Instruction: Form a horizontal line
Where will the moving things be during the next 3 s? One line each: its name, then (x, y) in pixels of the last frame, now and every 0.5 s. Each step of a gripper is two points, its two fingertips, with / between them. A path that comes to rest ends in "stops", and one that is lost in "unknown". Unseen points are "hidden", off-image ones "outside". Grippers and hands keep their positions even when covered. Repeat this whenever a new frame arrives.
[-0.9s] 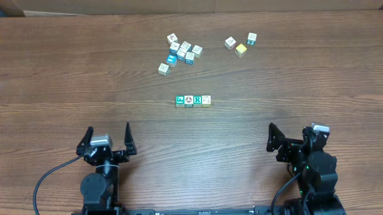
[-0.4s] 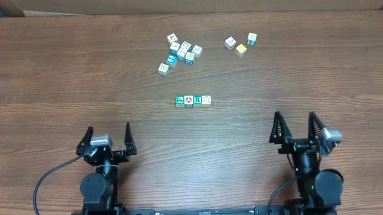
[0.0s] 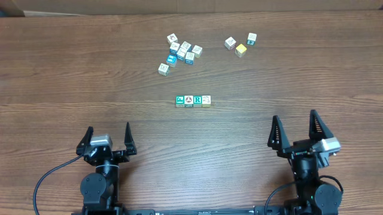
robot's right gripper: (276, 116)/(309, 111) (266, 122)/(297, 118) stops

